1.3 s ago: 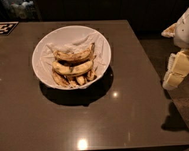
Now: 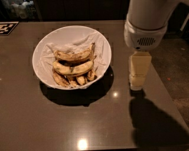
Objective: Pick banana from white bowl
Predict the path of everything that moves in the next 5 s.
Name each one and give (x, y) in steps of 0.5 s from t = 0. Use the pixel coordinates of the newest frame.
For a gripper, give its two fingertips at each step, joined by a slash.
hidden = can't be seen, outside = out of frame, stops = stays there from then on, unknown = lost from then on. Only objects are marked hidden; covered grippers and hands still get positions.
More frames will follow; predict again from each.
robot gripper with yellow fingers: (136, 89)/(133, 37) (130, 90)/(128, 38) (116, 98)/(115, 43) (111, 96)/(109, 43) (100, 93)/(96, 43) (88, 91)/(82, 43) (83, 88)/(78, 45) (81, 85)/(77, 47) (81, 84)/(77, 49) (81, 83)/(78, 51) (81, 82)/(78, 54)

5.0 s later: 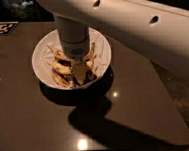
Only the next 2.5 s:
yellow spotted banana: (74, 69) (74, 69) (73, 70) (72, 71) (76, 68) (76, 64)
robot gripper with yellow fingers: (81, 82)/(78, 54) (81, 82)/(78, 57) (81, 81)/(79, 62) (82, 78)/(81, 66) (85, 74)/(84, 62) (88, 72)/(87, 59)

